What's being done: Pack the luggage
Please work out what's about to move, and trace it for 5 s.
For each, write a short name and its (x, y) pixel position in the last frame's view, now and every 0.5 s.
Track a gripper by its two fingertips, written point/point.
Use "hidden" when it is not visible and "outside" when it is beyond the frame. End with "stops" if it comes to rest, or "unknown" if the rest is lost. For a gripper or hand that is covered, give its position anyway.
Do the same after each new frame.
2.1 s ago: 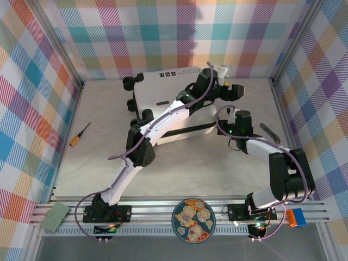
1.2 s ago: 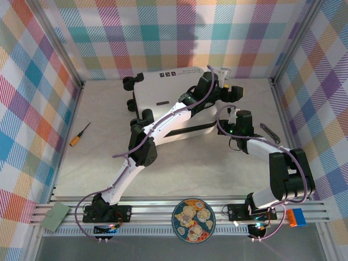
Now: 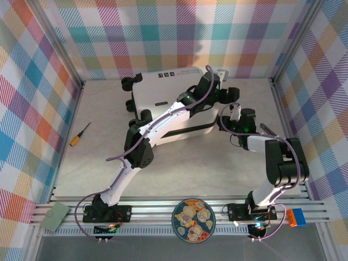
white hard-shell suitcase: (171, 106) (169, 109) (163, 110) (156, 112) (153, 113) (155, 112) (162, 109) (169, 106) (170, 106) stops
robot's left gripper: (223, 91)/(236, 92) (215, 97)/(228, 99) (197, 110)/(210, 113) (192, 110)/(204, 112) (191, 111)/(203, 114) (190, 114)/(201, 117) (190, 119)/(202, 122) (188, 123)/(199, 126) (201, 109)/(213, 112) (199, 109)/(211, 111) (197, 110)/(209, 113)
robot's right gripper: (218, 118)/(218, 118) (213, 124)/(213, 124) (200, 138)/(200, 138) (198, 125)/(199, 125) (201, 125)/(201, 125) (200, 115)/(200, 115) (206, 104)/(206, 104) (214, 120)/(214, 120) (211, 124)/(212, 124) (218, 114)/(218, 114) (222, 96)/(222, 96)

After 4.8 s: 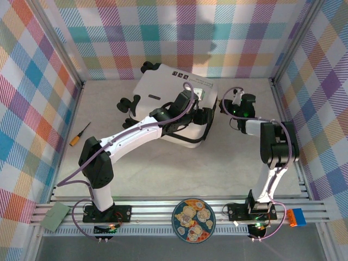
robot's left gripper: (197, 110)/(209, 113) (194, 112)/(206, 115) (195, 121)/(207, 125) (223, 99)/(236, 103) (231, 91)/(245, 94) (219, 81)/(235, 84) (209, 74)/(224, 77) (200, 80)/(215, 86) (200, 84)/(213, 91) (201, 85)/(213, 93) (201, 92)/(212, 99)
robot's right gripper: (222, 101)/(222, 101) (223, 99)/(223, 100) (221, 113)/(221, 113) (220, 116)/(220, 116) (220, 116)/(220, 116) (220, 117)/(220, 117) (220, 117)/(220, 117) (219, 117)/(219, 117) (222, 113)/(223, 113) (224, 107)/(224, 107) (224, 108)/(224, 108)

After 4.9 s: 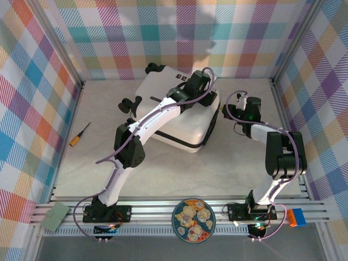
white hard-shell suitcase: (175, 109) (169, 114) (163, 120) (164, 122) (166, 122) (166, 123) (167, 123) (169, 124) stops
robot's left gripper: (201, 89)/(212, 96) (198, 105)/(208, 113) (175, 120)/(186, 127) (164, 125)/(176, 131) (183, 109)/(197, 117) (214, 99)/(226, 107) (215, 105)/(226, 112) (211, 106)/(221, 114) (209, 103)/(220, 111) (212, 103)/(221, 112) (213, 103)/(221, 112)
robot's right gripper: (224, 107)/(224, 107) (222, 120)/(222, 120) (208, 139)/(208, 139) (211, 140)/(211, 140) (213, 139)/(213, 139) (213, 140)/(213, 140) (214, 141)/(214, 141) (218, 139)/(218, 139) (220, 138)/(221, 138) (220, 138)/(221, 138) (223, 137)/(223, 137)

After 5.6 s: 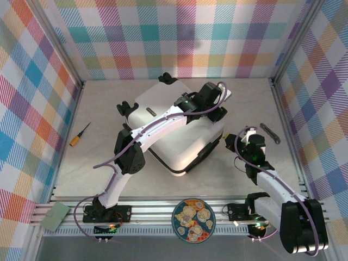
white hard-shell suitcase: (173, 125) (176, 125) (179, 125) (176, 126) (175, 126) (175, 124) (177, 121) (170, 114) (163, 113) stops
robot's left gripper: (213, 104)/(222, 112) (215, 104)/(223, 112) (216, 104)/(224, 111) (196, 109)/(207, 117) (136, 123)/(155, 125) (136, 140)/(153, 136) (138, 130)/(152, 125) (127, 110)/(141, 104) (122, 109)/(139, 107) (174, 93)/(192, 99) (203, 91)/(219, 98)
robot's right gripper: (228, 135)/(228, 136) (232, 132)/(233, 132) (235, 129)/(235, 129) (250, 119)/(255, 126) (230, 108)/(239, 113) (216, 110)/(225, 114) (208, 112)/(218, 114) (193, 116)/(203, 116) (205, 125)/(217, 122) (205, 151)/(213, 149) (199, 150)/(205, 147)

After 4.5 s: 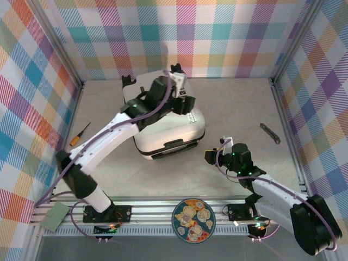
robot's left gripper: (173, 93)/(191, 99) (202, 91)/(219, 98) (214, 95)/(230, 102) (217, 95)/(233, 102) (219, 97)/(234, 103) (215, 103)/(228, 108) (215, 109)/(227, 114) (207, 107)/(220, 113) (198, 105)/(211, 110) (195, 104)/(208, 108) (188, 106)/(202, 111)
robot's right gripper: (205, 151)/(213, 149) (199, 150)/(205, 148) (196, 148)/(201, 146) (194, 146)/(198, 145) (197, 145)/(197, 145) (203, 144)/(203, 144) (206, 142)/(206, 142) (205, 141)/(205, 141) (207, 138)/(208, 138) (206, 131)/(206, 131) (208, 125)/(213, 125)

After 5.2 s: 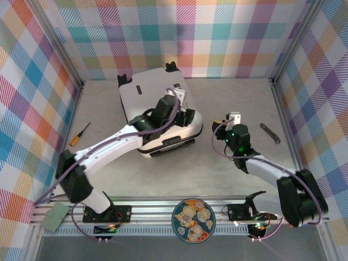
white hard-shell suitcase: (160, 111) (160, 111) (160, 111) (161, 110) (170, 101) (173, 98) stops
robot's left gripper: (173, 105)/(190, 110) (115, 109)/(139, 107) (105, 116)/(127, 112) (126, 108)/(143, 104) (136, 94)/(151, 90) (134, 95)/(151, 91) (100, 119)/(121, 113) (93, 132)/(112, 125) (106, 137)/(124, 133) (109, 130)/(127, 128) (109, 130)/(127, 128)
robot's right gripper: (216, 121)/(223, 121) (221, 126)/(236, 127) (221, 127)/(237, 129) (224, 127)/(240, 129) (225, 127)/(240, 130) (227, 123)/(243, 127) (241, 121)/(258, 128) (243, 127)/(261, 135) (238, 124)/(257, 129) (229, 126)/(246, 126) (229, 126)/(246, 126)

